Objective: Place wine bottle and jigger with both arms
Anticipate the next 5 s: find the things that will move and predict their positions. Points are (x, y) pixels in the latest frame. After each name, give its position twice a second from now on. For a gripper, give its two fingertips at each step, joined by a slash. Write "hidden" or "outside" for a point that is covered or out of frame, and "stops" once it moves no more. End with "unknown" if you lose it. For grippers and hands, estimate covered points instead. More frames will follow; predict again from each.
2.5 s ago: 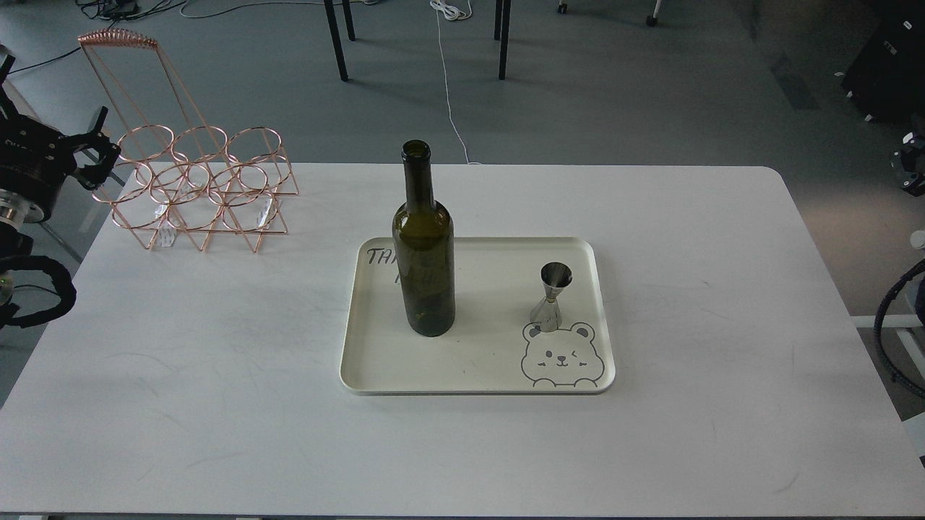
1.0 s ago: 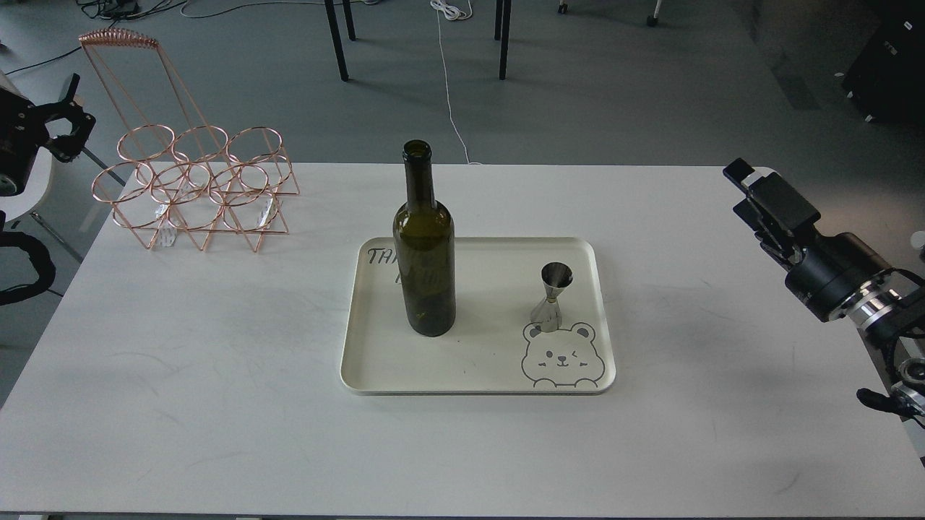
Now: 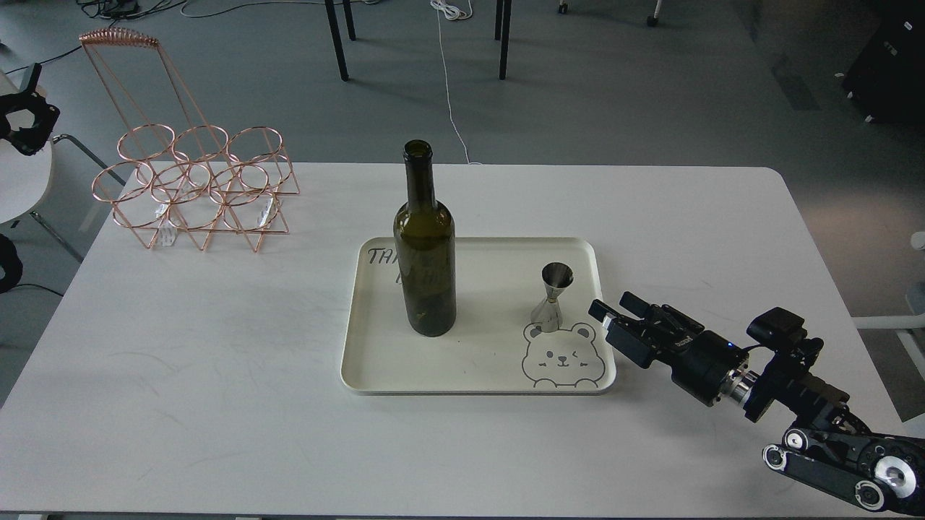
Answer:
steel jigger: (552, 296) (552, 296) (552, 296) (552, 296) (556, 292) (591, 253) (686, 253) (734, 259) (729, 260) (728, 268) (728, 269)
robot's left gripper: outside/(31, 64) outside/(12, 57) outside/(2, 56) outside outside outside outside outside outside outside outside
robot's right gripper: (593, 306)/(621, 299) (570, 299)/(600, 286) (541, 307)/(567, 289) (537, 290)/(550, 281) (545, 287)/(549, 284) (571, 252)/(575, 250) (694, 236)/(699, 235) (721, 253)/(732, 251) (716, 254)/(732, 251) (711, 259)/(739, 254) (737, 277)/(771, 270)

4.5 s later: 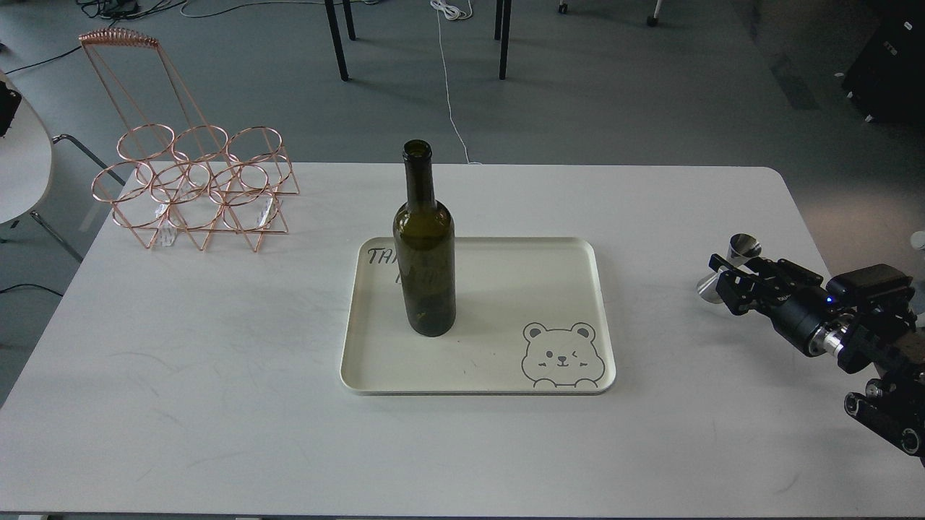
dark green wine bottle: (425, 251) (425, 251) (425, 251) (425, 251) (425, 251) (425, 251) (425, 251) (425, 251) (399, 211) (339, 149) (233, 85)
robot's left gripper: outside outside outside outside/(47, 14) (278, 48)/(259, 86) (382, 176)/(339, 152) (446, 215)/(404, 171) (449, 192)/(427, 172) (428, 179)/(421, 172) (329, 65)/(321, 60) outside
robot's right gripper: (711, 260)/(740, 255) (742, 276)/(777, 269) (768, 112)/(804, 115) outside/(811, 10) outside outside/(823, 29) outside/(837, 11) outside/(839, 8) outside/(840, 9) outside/(850, 5) outside/(849, 4)

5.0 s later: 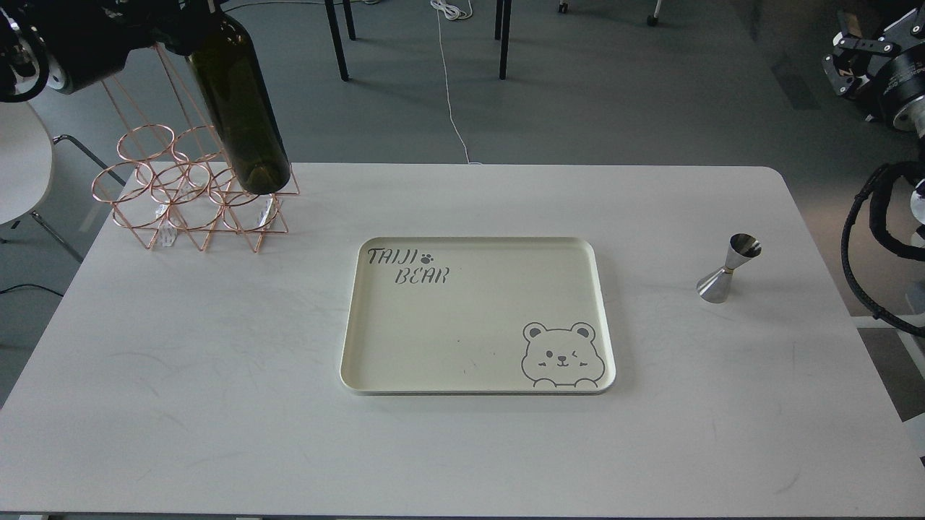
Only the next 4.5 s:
dark green wine bottle: (231, 84) (204, 94) (205, 96) (212, 108) (220, 130) (227, 156) stops
robot's left gripper: outside outside outside (200, 19)/(190, 16) (212, 43)/(194, 38) (216, 49)/(178, 40) outside outside outside outside/(15, 113)
robot's right gripper: outside/(849, 4) outside/(846, 6) outside/(843, 6) outside/(842, 6) outside/(842, 6) outside/(843, 5) outside/(855, 1) outside/(894, 19) outside/(880, 47) outside/(902, 93)

